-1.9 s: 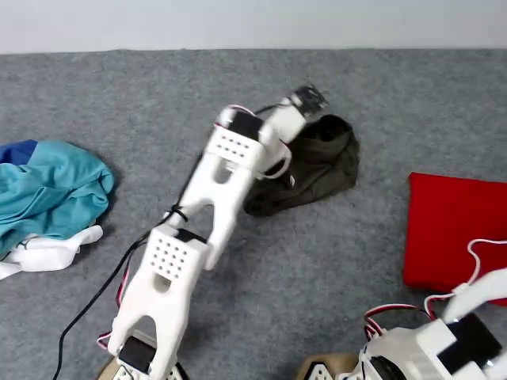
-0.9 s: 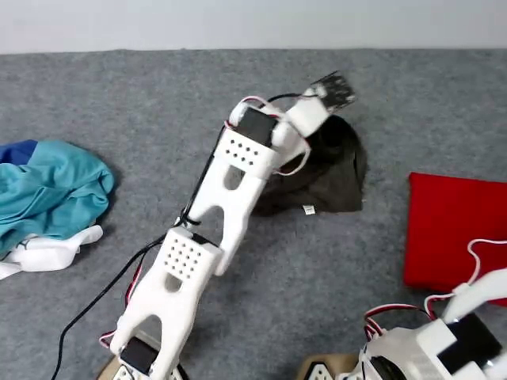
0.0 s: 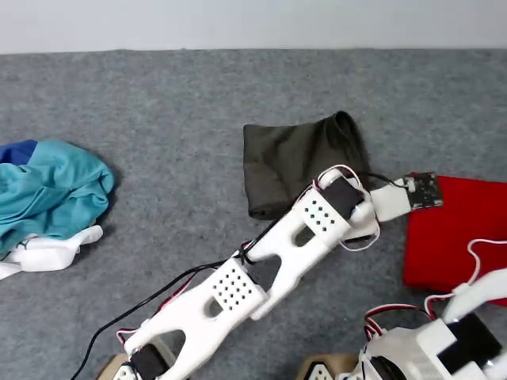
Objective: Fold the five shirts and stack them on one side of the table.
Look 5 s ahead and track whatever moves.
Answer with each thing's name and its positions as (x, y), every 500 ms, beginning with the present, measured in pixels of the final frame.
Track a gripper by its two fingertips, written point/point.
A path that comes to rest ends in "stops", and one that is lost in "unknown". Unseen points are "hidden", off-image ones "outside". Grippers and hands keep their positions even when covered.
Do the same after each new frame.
left gripper: (356, 216)/(350, 207) (292, 168)/(285, 161) (256, 157)/(249, 152) (227, 149)/(219, 145) (179, 109)/(168, 106) (95, 142)/(82, 140) (35, 164)/(22, 166) (14, 173)/(3, 174) (16, 175)/(4, 176) (18, 177)/(6, 178) (19, 178)/(6, 180)
right gripper: outside outside outside outside (467, 182)/(497, 178) (361, 143)/(387, 138) (334, 143)/(354, 136) (338, 142)/(354, 136) (332, 158)/(347, 155) (325, 174)/(339, 174) (326, 183)/(339, 185)

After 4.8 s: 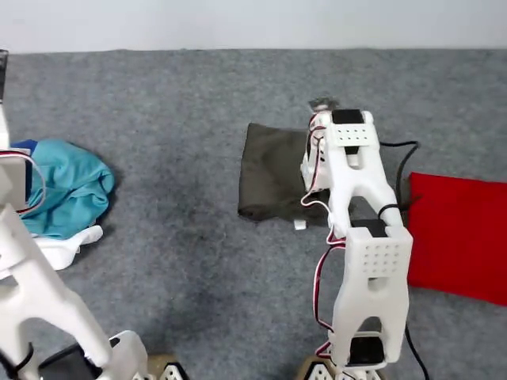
dark olive green shirt: (303, 173) (316, 179) (328, 186) (341, 193) (341, 193) (341, 193) (339, 193) (365, 199) (410, 210) (455, 222) (459, 226)
right gripper: (321, 184)/(334, 186) (337, 180)/(349, 182) (353, 175)/(363, 177) (368, 171)/(377, 173) (351, 179)/(373, 179) (341, 187)/(365, 191) (344, 191)/(360, 195) (376, 196)/(386, 198) (423, 203)/(432, 205) (469, 209)/(478, 212) (480, 212)/(490, 216)

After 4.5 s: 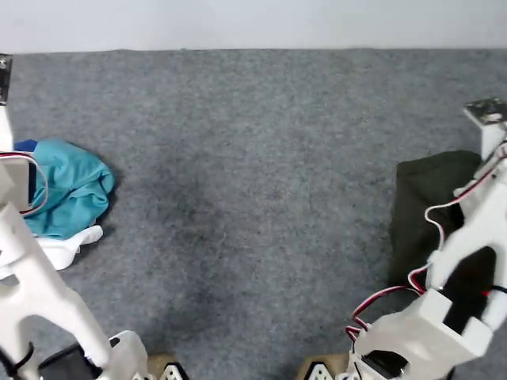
dark olive green shirt: (455, 222) (459, 226) (463, 231) stops
teal printed shirt: (52, 194) (52, 194) (52, 194) (52, 194) (52, 194) (52, 194) (52, 194) (52, 193) (79, 193) (147, 195) (215, 196)
left gripper: (22, 180)/(9, 181) (22, 181)/(9, 183) (22, 183)/(9, 184) (27, 188)/(12, 188) (34, 194)/(15, 192) (48, 208)/(20, 200) (61, 216)/(27, 205) (52, 200)/(31, 196) (81, 185)/(72, 182) (169, 169)/(161, 164) (258, 153)/(250, 146)
right gripper: (469, 209)/(478, 212) (480, 212)/(490, 216) (491, 215)/(503, 221) (473, 203)/(490, 209) (449, 188)/(471, 193) (433, 192)/(457, 197) (431, 223)/(452, 230) (426, 247)/(447, 256) (422, 255)/(443, 265) stops

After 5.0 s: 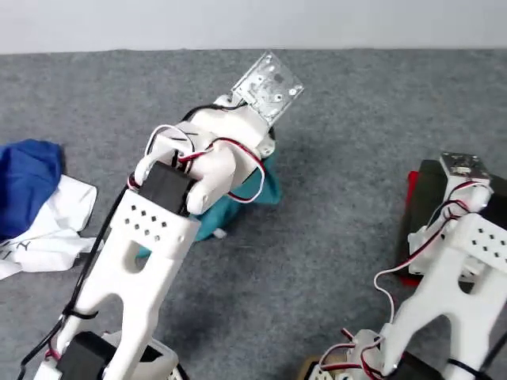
teal printed shirt: (215, 196) (236, 203) (256, 210) (268, 214) (268, 214) (268, 214) (266, 212) (265, 210) stops
left gripper: (258, 153)/(250, 146) (258, 170)/(246, 158) (258, 187)/(242, 171) (257, 201)/(240, 185) (255, 212)/(242, 199) (253, 222)/(245, 213) (261, 233)/(252, 217) (268, 244)/(260, 221) (275, 255)/(268, 225) (271, 240)/(264, 219) (268, 226)/(260, 213)
right gripper: (424, 253)/(446, 262) (424, 253)/(446, 262) (424, 253)/(446, 262) (424, 253)/(446, 262) (424, 253)/(446, 262) (424, 253)/(446, 262) (420, 250)/(442, 259) (415, 248)/(438, 255) (411, 245)/(434, 252) stops

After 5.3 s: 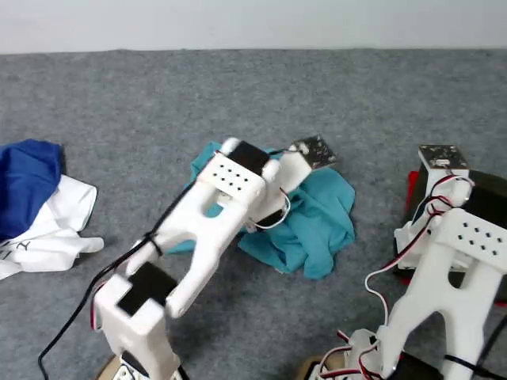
teal printed shirt: (263, 208) (258, 210) (218, 213) (192, 215) (189, 215) (185, 215) (189, 201) (198, 166) (212, 139) (217, 159) (174, 212)
left gripper: (265, 217)/(258, 209) (209, 184)/(200, 178) (105, 179)/(96, 176) (58, 186)/(49, 184) (56, 189)/(47, 188) (55, 193)/(45, 191) (47, 177)/(37, 176) (28, 127)/(19, 128) (9, 78)/(2, 81) outside outside
right gripper: (411, 245)/(434, 252) (406, 244)/(429, 249) (350, 238)/(374, 234) (300, 237)/(320, 228) (274, 241)/(290, 233) (248, 245)/(259, 239) (278, 196)/(288, 190) (338, 108)/(350, 105) (401, 62)/(416, 64) (456, 95)/(473, 98) (390, 149)/(407, 143)

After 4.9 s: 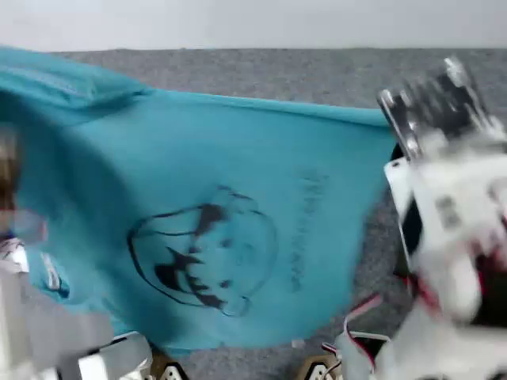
teal printed shirt: (184, 202) (146, 243) (144, 247) (143, 249) (143, 247) (147, 243) (171, 228) (200, 212) (215, 191) (210, 167) (208, 192)
left gripper: outside (79, 113)/(70, 110) (56, 140)/(47, 137) (14, 153)/(5, 152) (18, 153)/(9, 151) (33, 148)/(24, 146) (82, 132)/(73, 129) (111, 118)/(102, 113) (120, 90)/(111, 86) (119, 56)/(109, 51) (120, 107)/(106, 100)
right gripper: (398, 146)/(416, 141) (350, 159)/(363, 152) (260, 177)/(275, 169) (192, 194)/(208, 184) (191, 189)/(203, 181) (200, 174)/(209, 168) (259, 137)/(268, 131) (320, 118)/(329, 112) (325, 83)/(334, 76) (320, 63)/(329, 56) (322, 108)/(333, 101)

